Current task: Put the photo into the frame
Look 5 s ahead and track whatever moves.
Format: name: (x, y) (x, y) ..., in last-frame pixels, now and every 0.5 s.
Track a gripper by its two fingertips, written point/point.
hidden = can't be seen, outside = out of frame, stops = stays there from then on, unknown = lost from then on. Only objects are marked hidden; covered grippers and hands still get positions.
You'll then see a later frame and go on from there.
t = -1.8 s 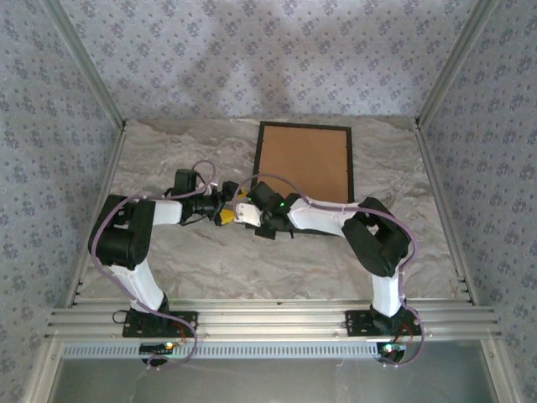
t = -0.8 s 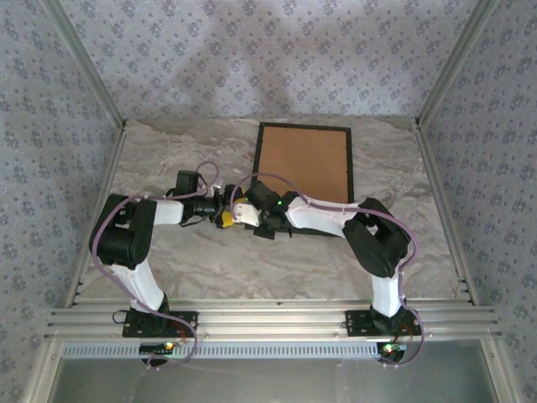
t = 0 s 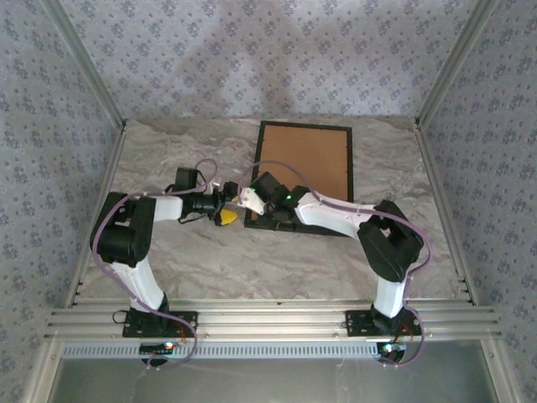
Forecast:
robot's left gripper: (237, 215)/(247, 196) (236, 207)/(246, 189) (252, 212)/(264, 196) (248, 218)/(259, 201) (220, 202)/(228, 184) (220, 205)/(228, 187) (219, 207)/(228, 188) (219, 208)/(227, 190) (229, 208)/(236, 190) stops
robot's right gripper: (264, 212)/(264, 212) (298, 186)/(325, 176) (304, 186)/(332, 183) (288, 191)/(307, 191) (262, 202)/(274, 201) (266, 214)/(274, 213) (265, 214)/(272, 213) (268, 213)/(268, 213) (268, 212)/(268, 212) (265, 219)/(269, 218) (271, 229)/(281, 215)

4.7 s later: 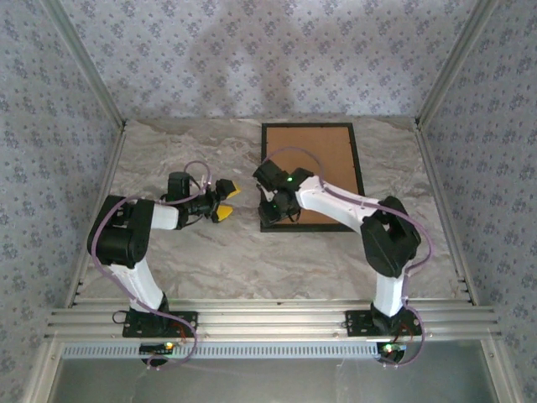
black picture frame with photo: (311, 175) (311, 175) (312, 173) (312, 170) stops
robot's left gripper: (233, 208)/(240, 190) (232, 208)/(239, 189) (232, 207)/(240, 188) (233, 206)/(240, 187) (234, 206)/(241, 187) (241, 206)/(248, 187) (249, 206)/(255, 187) (237, 203)/(243, 184) (236, 203)/(242, 184) (244, 205)/(251, 186) (256, 203)/(263, 185)
robot's right gripper: (268, 219)/(281, 213) (275, 238)/(282, 221) (276, 227)/(279, 207) (276, 225)/(278, 205) (274, 213)/(274, 213) (271, 210)/(271, 210) (263, 206)/(263, 206) (266, 219)/(271, 197) (268, 208)/(268, 208) (270, 212)/(270, 212) (268, 213)/(268, 213)

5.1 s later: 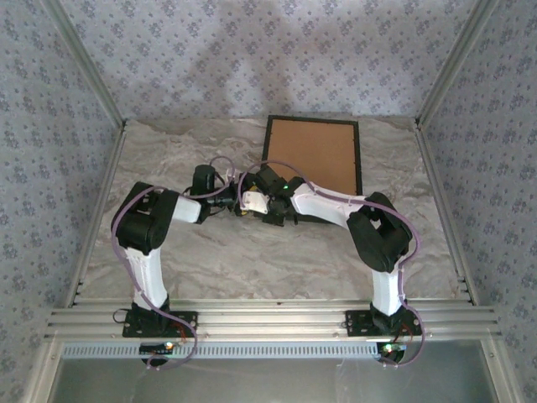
black picture frame with photo: (311, 167) (311, 167) (312, 165) (319, 163) (321, 161) (320, 160) (319, 164) (309, 163) (327, 143) (368, 149) (349, 159)
robot's left gripper: (257, 203)/(263, 184) (263, 202)/(269, 183) (266, 200)/(269, 189) (273, 193)/(274, 189) (274, 193)/(275, 188) (272, 189)/(273, 184) (267, 193)/(270, 173) (232, 187)/(236, 166) (225, 187)/(230, 168) (226, 188)/(231, 168) (241, 187)/(247, 168)
robot's right gripper: (269, 213)/(269, 213) (268, 212)/(268, 212) (271, 212)/(271, 211) (272, 227)/(282, 199) (285, 212)/(292, 186) (285, 193)/(286, 186) (284, 196)/(284, 189) (272, 186)/(274, 180) (301, 157)/(309, 154) (386, 170)/(393, 174) (382, 193)/(386, 199)

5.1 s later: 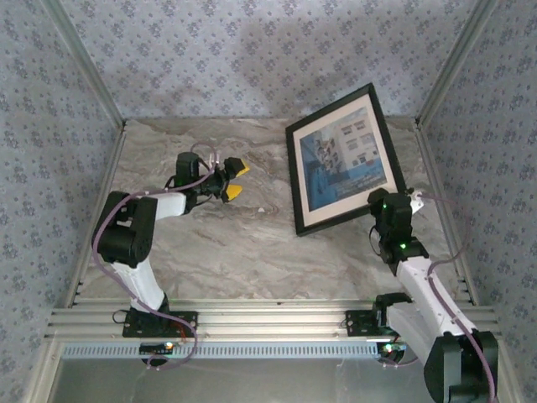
black picture frame with photo: (342, 160) (315, 164) (306, 166) (309, 181) (310, 185) (310, 185) (305, 185) (292, 186) (280, 187) stops
robot's left gripper: (242, 187)/(248, 168) (243, 191)/(250, 171) (242, 193)/(250, 173) (242, 194)/(250, 173) (235, 195)/(243, 174) (215, 195)/(227, 175) (202, 194)/(213, 174) (191, 201)/(200, 179) (182, 201)/(195, 181) (145, 199)/(170, 186) (152, 198)/(180, 194)
robot's right gripper: (377, 195)/(381, 201) (351, 198)/(354, 205) (340, 203)/(342, 209) (344, 222)/(353, 240) (347, 191)/(367, 207) (350, 181)/(365, 183) (345, 189)/(350, 189) (325, 190)/(330, 190) (325, 190)/(338, 192) (356, 197)/(383, 201) (363, 196)/(391, 200)

